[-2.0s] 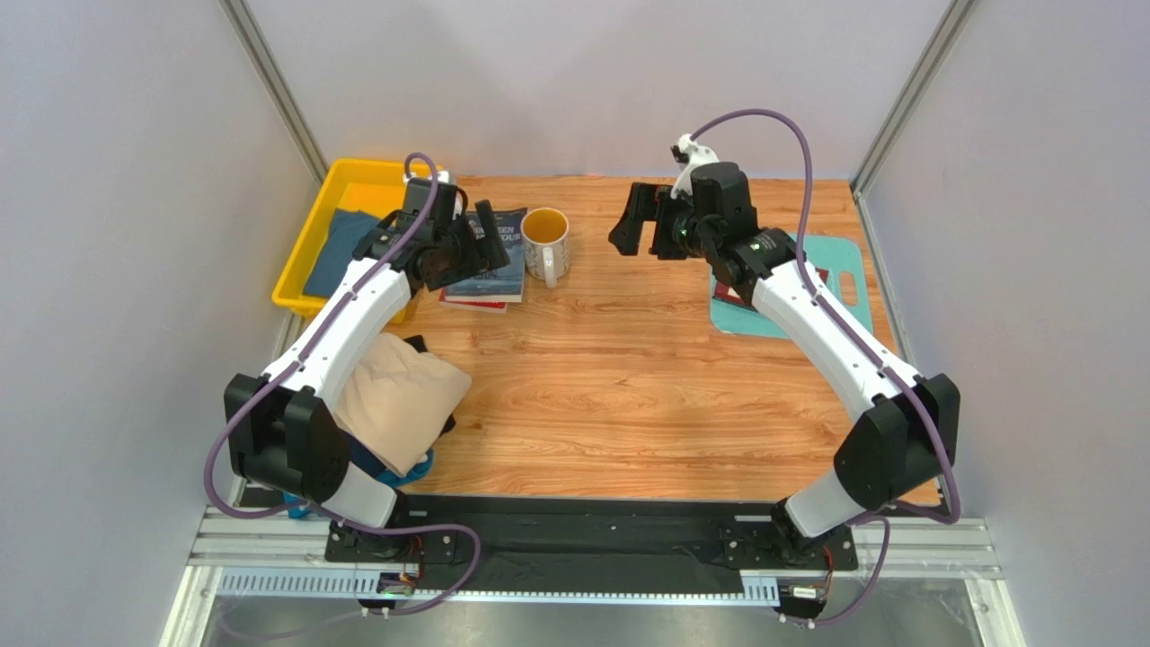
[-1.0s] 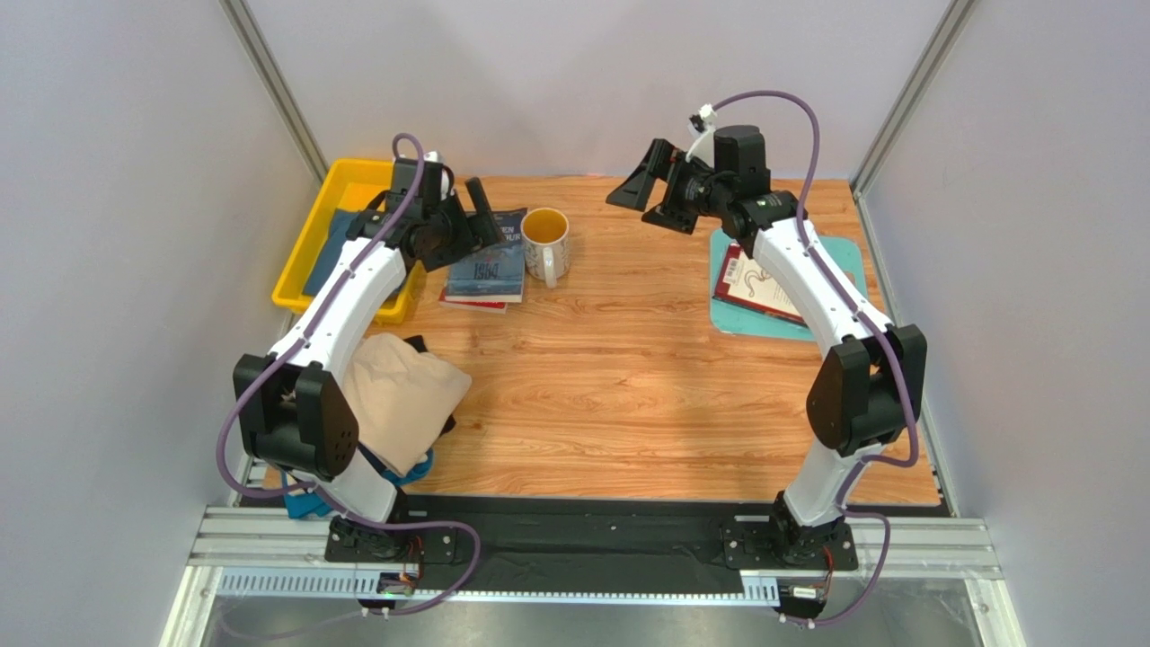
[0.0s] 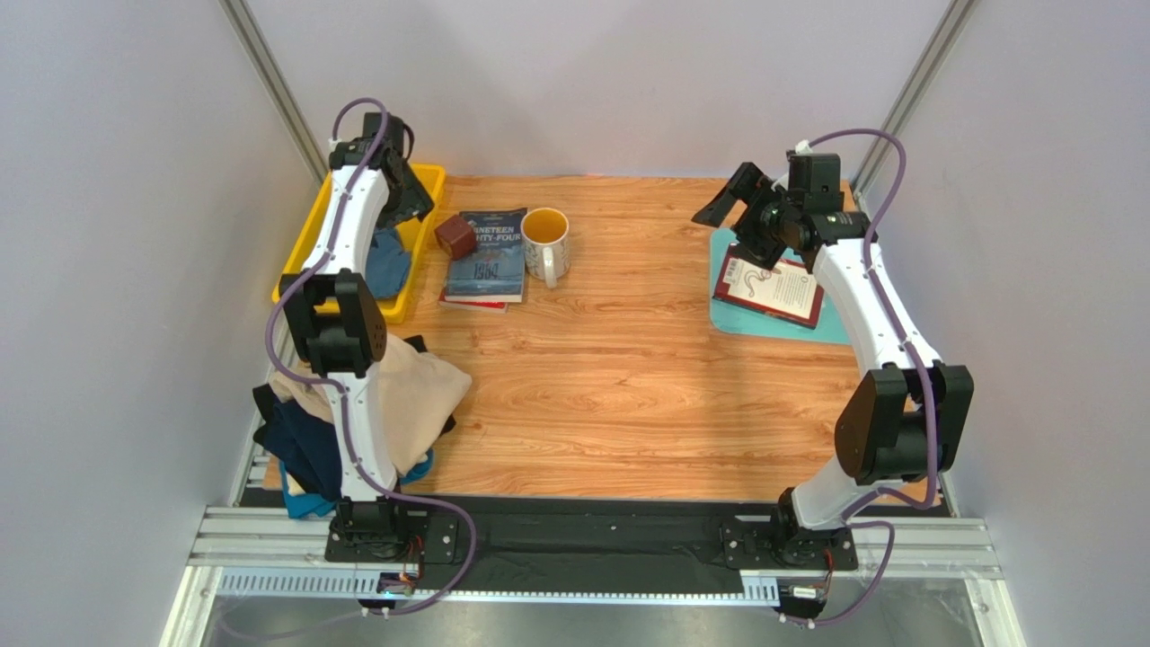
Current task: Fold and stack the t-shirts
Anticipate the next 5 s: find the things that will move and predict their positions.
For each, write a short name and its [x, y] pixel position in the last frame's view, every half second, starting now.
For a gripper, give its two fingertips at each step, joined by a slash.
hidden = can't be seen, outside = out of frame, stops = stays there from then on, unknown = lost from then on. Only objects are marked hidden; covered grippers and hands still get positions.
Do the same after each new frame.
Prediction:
blue t-shirt: [356, 257] [356, 257] [356, 257] [363, 259] [408, 276] [522, 338] [592, 373] [624, 373] [640, 385] [619, 389] [603, 374]
robot's left gripper: [378, 243]/[416, 220] [371, 258]/[407, 237] [377, 269]/[408, 249] [394, 263]/[394, 263] [355, 192]/[355, 192] [483, 247]/[483, 247] [579, 346]/[579, 346] [630, 339]/[630, 339] [618, 387]/[618, 387] [581, 384]/[594, 381] [564, 374]/[576, 371]
robot's right gripper: [694, 220]/[730, 250] [694, 232]/[731, 262] [696, 238]/[733, 267] [690, 245]/[726, 275] [684, 266]/[725, 293] [695, 336]/[739, 360] [695, 354]/[733, 374] [694, 340]/[733, 367] [697, 355]/[738, 384] [689, 376]/[732, 401] [685, 393]/[729, 416]

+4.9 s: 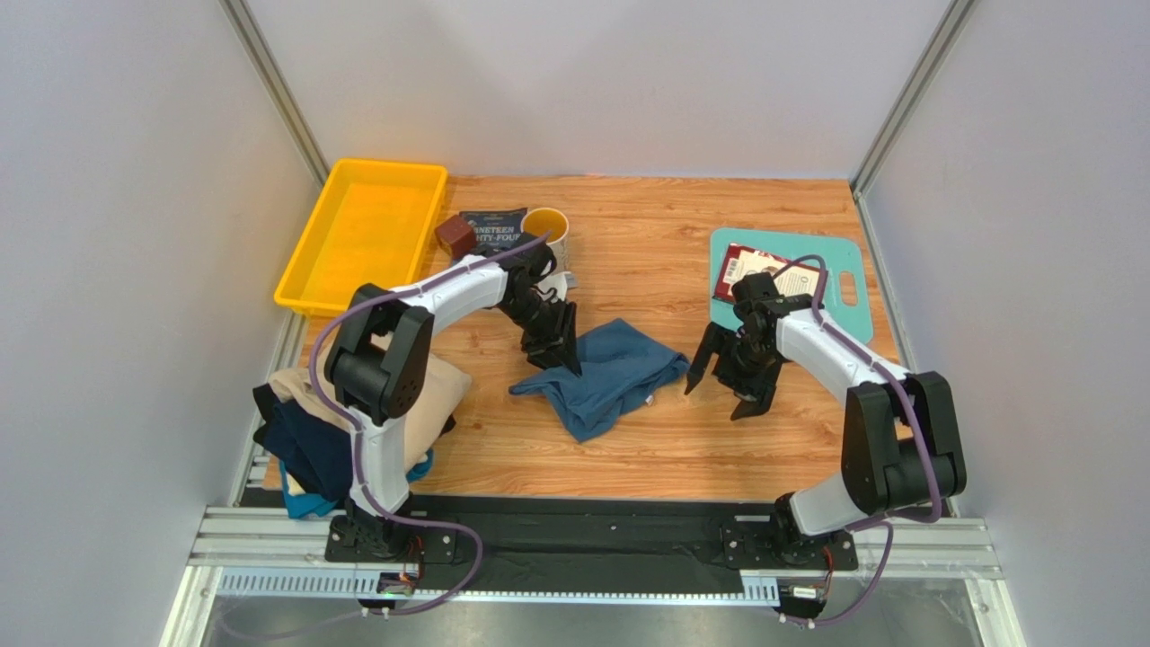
blue t-shirt: [604, 376] [598, 367] [595, 370] [594, 370] [592, 373] [587, 379] [582, 382] [620, 354] [653, 341] [652, 357] [654, 376]
robot's left gripper: [567, 376]/[580, 373] [567, 372]/[575, 368] [568, 377]/[575, 374] [566, 380]/[571, 378] [567, 380]/[571, 378] [562, 393]/[565, 392] [562, 394]/[565, 393] [539, 387]/[570, 381] [527, 354]/[560, 352] [521, 356]/[553, 355] [539, 365]/[572, 364]
robot's right gripper: [687, 393]/[731, 416] [672, 386]/[716, 405] [656, 348]/[697, 367] [666, 348]/[668, 349] [665, 334]/[675, 338] [644, 341]/[667, 351] [635, 353]/[635, 353] [655, 325]/[655, 325] [691, 264]/[691, 264] [699, 254]/[699, 254] [718, 275]/[718, 275]

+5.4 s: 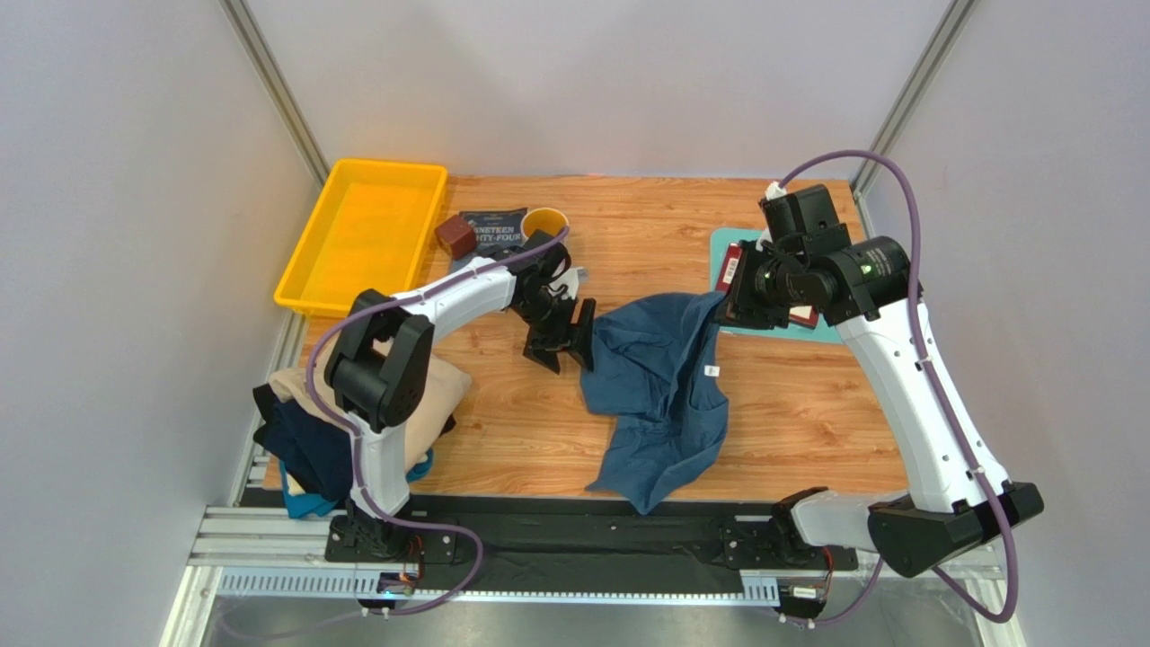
blue t-shirt: [659, 390] [656, 399] [661, 365] [658, 308] [643, 306] [670, 360] [664, 401] [657, 400] [659, 389] [659, 380] [659, 379]
robot's left gripper: [562, 371]/[593, 370] [589, 393]/[592, 393] [566, 342]/[566, 342] [497, 260]/[497, 260] [403, 234]/[403, 234] [418, 254]/[418, 254] [478, 337]/[478, 337] [493, 346]/[493, 346] [492, 326]/[492, 326] [472, 327]/[480, 328] [468, 328]/[489, 331]
robot's right gripper: [719, 319]/[719, 319] [725, 334]/[725, 334] [778, 323]/[778, 323] [811, 262]/[811, 262] [896, 268]/[896, 268] [945, 289]/[945, 289] [799, 331]/[799, 331] [789, 321]/[789, 321] [803, 312]/[803, 312] [796, 287]/[819, 299] [770, 331]/[798, 347]

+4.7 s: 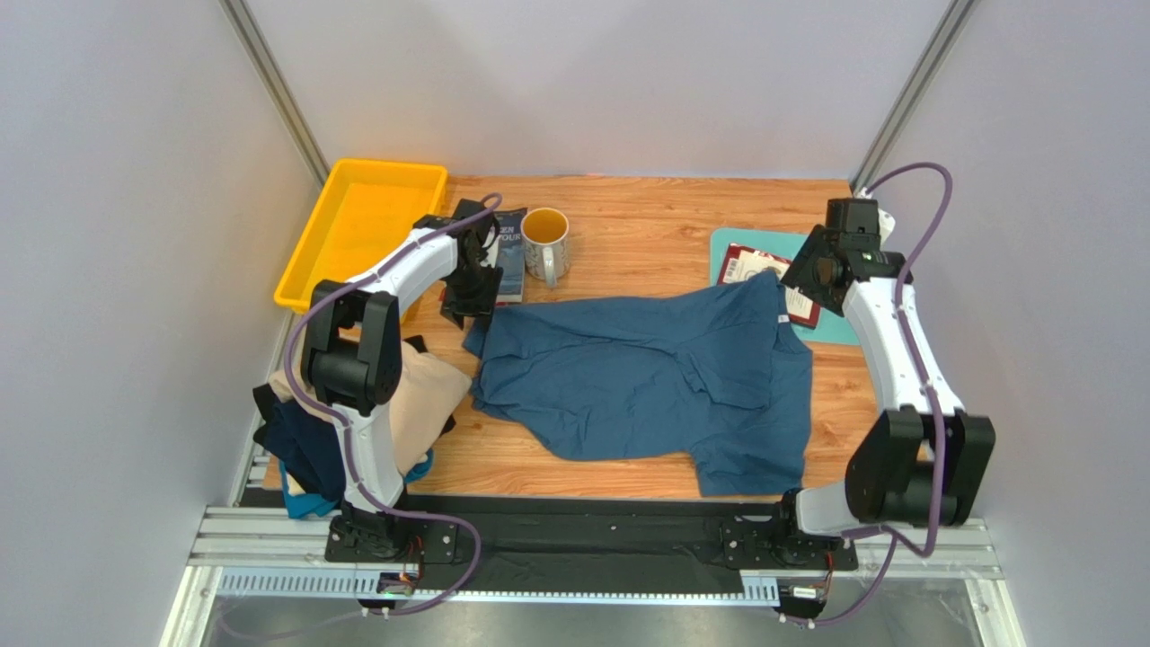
robot's left gripper: [465, 327]/[486, 330] [471, 330]/[491, 332] [472, 334]/[492, 336] [472, 336]/[492, 338] [473, 336]/[492, 338] [467, 335]/[493, 337] [472, 336]/[498, 338] [471, 351]/[497, 352] [468, 364]/[493, 366] [469, 360]/[494, 362] [476, 355]/[492, 357]
robot's right gripper: [793, 285]/[822, 301] [764, 361]/[792, 377] [747, 381]/[773, 396] [749, 390]/[772, 403] [754, 396]/[764, 402] [761, 378]/[761, 378] [767, 321]/[767, 321] stops

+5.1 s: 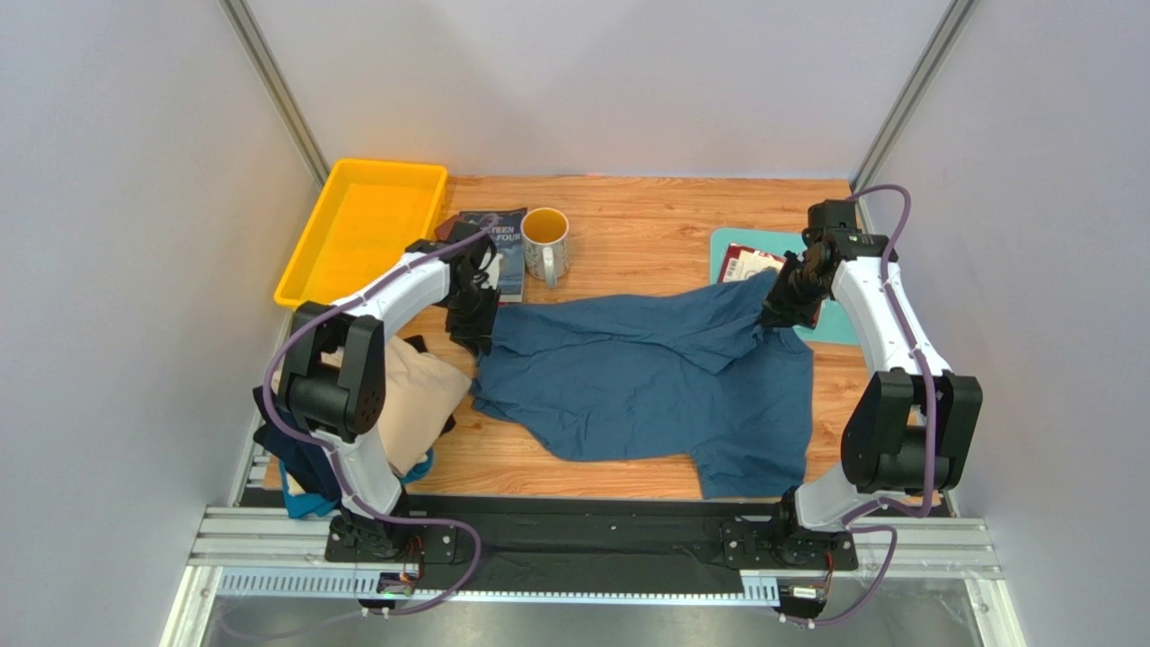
blue t-shirt: [659, 379] [659, 379] [658, 377] [635, 367] [622, 354] [680, 357] [701, 364] [670, 373] [641, 390] [630, 380] [631, 374]
robot's left gripper: [479, 352]/[489, 352] [480, 344]/[486, 344] [478, 338]/[478, 338] [449, 269]/[449, 269] [429, 228]/[429, 228] [405, 252]/[405, 252] [383, 241]/[383, 241] [447, 280]/[447, 280] [452, 309]/[452, 309] [471, 275]/[471, 275] [481, 270]/[481, 270]
robot's right gripper: [760, 323]/[760, 323] [759, 325]/[759, 325] [767, 323]/[767, 323] [823, 280]/[823, 280] [887, 251]/[887, 251] [960, 284]/[960, 284] [1050, 271]/[1050, 271] [902, 200]/[902, 200] [807, 254]/[807, 254] [802, 246]/[802, 246] [792, 231]/[792, 231]

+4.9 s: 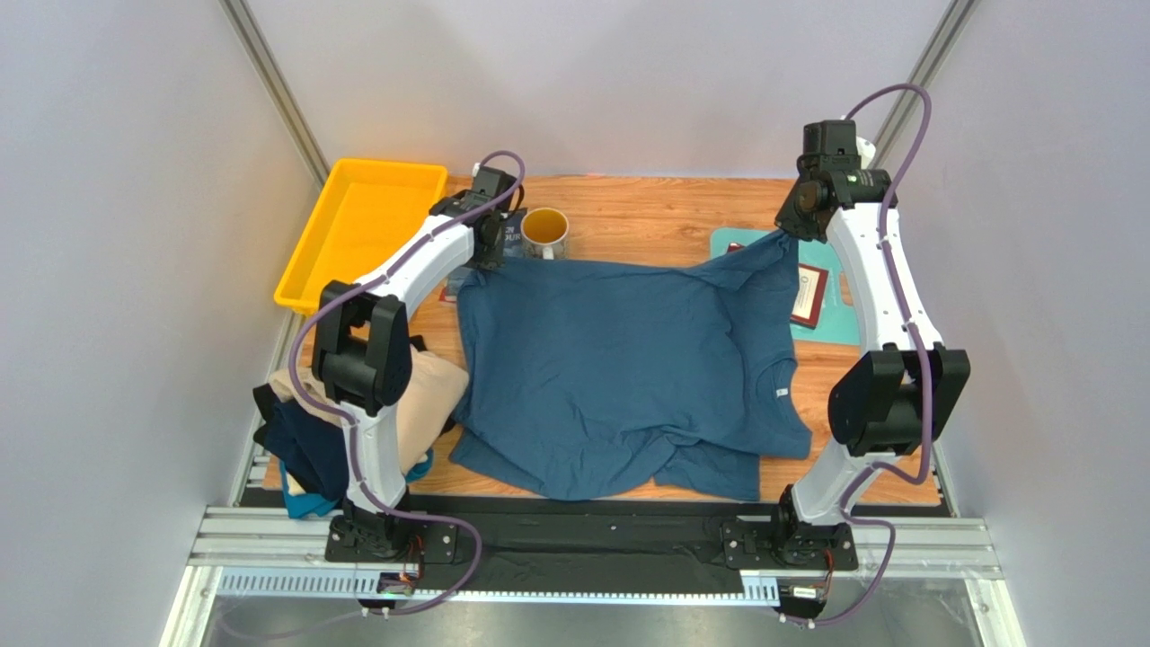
blue t-shirt: [631, 372] [631, 378] [631, 390] [631, 401] [631, 404] [631, 404] [631, 404] [631, 404] [628, 404] [625, 393] [627, 380]
robot's left gripper: [478, 266]/[478, 266] [482, 289]/[482, 289] [483, 328]/[483, 328] [474, 347]/[474, 347] [469, 366]/[475, 367] [456, 357]/[475, 360] [470, 343]/[489, 345] [477, 347]/[494, 350] [487, 351]/[487, 351] [486, 338]/[488, 339] [486, 324]/[499, 326]
robot's right gripper: [793, 231]/[793, 231] [782, 250]/[782, 250] [771, 293]/[771, 293] [794, 334]/[794, 334] [777, 361]/[781, 364] [772, 331]/[798, 346] [724, 332]/[752, 343] [733, 336]/[758, 346] [746, 354]/[747, 354] [752, 337]/[752, 337] [760, 324]/[760, 324]

